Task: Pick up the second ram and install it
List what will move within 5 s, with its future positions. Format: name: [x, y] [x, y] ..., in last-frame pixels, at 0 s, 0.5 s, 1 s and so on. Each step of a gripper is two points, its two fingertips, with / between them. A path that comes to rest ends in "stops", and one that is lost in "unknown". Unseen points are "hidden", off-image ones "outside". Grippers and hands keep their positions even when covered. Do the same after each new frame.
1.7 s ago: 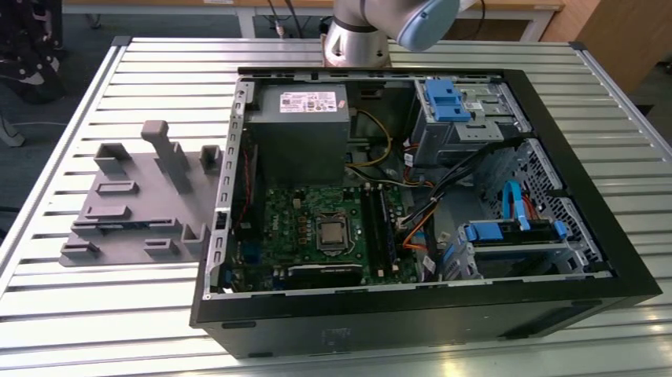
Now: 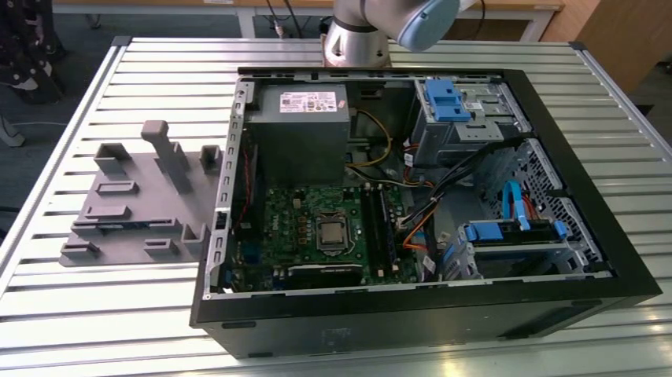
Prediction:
gripper: [49, 102]/[49, 102] [50, 104]/[49, 105] [54, 105]/[47, 113] [55, 110]/[46, 121] [57, 114]/[46, 127] [57, 117]/[48, 130] [57, 118]/[48, 131] [57, 120]/[49, 134] [59, 123]/[50, 136] stops

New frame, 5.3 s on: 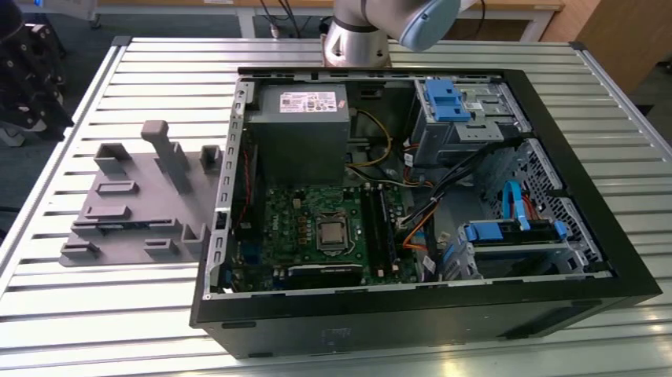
gripper: [62, 128]/[54, 141] [63, 129]/[55, 143] [63, 131]/[56, 144] [65, 136]/[58, 149] [68, 140]/[60, 154] [69, 145]/[62, 158] [70, 149]/[63, 163] [71, 152]/[64, 166] stops

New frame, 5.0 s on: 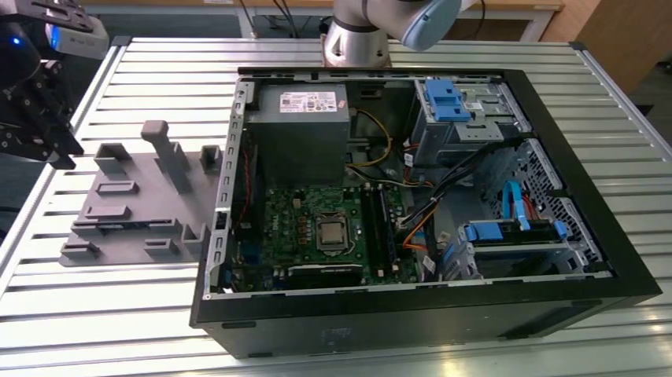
gripper: [73, 156]/[66, 169] [73, 157]/[66, 170] [74, 160]/[67, 173] [76, 164]/[70, 177] [79, 167]/[72, 181] [81, 171]/[74, 185] [82, 176]/[76, 190] [83, 178]/[77, 192] [85, 178]/[79, 192] [87, 181]/[81, 195] [88, 184]/[82, 197]

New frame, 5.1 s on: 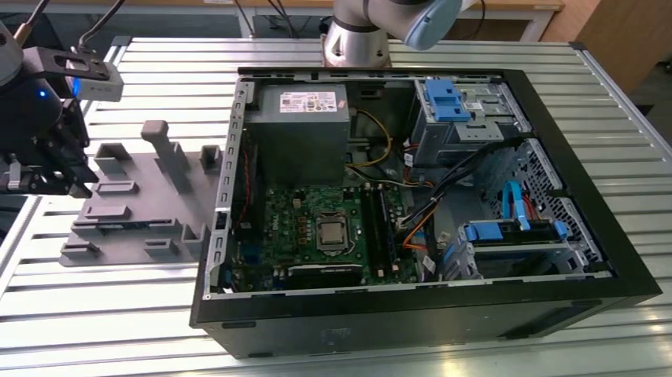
gripper: [88, 184]/[82, 197] [88, 184]/[83, 198] [89, 185]/[84, 198] [91, 187]/[85, 200] [92, 189]/[87, 202] [94, 191]/[88, 205] [95, 193]/[90, 207] [95, 194]/[90, 207] stops

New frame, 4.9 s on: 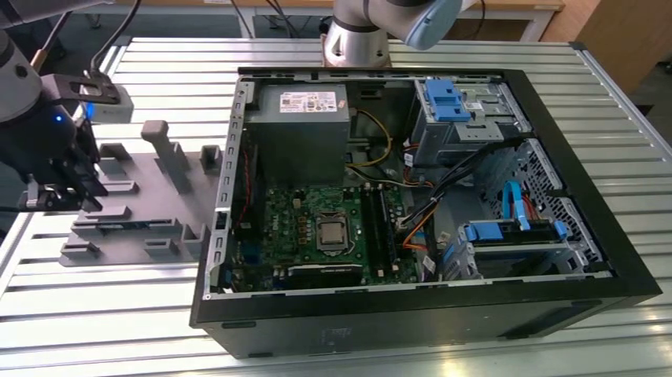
gripper: [98, 197]/[93, 211] [100, 199]/[95, 212] [101, 200]/[96, 214] [101, 200]/[96, 214] [101, 201]/[97, 214] [102, 204]/[97, 217] [104, 207]/[99, 221] [105, 209]/[101, 223] [107, 211]/[102, 224] [108, 213]/[104, 227] [110, 215]/[106, 228]

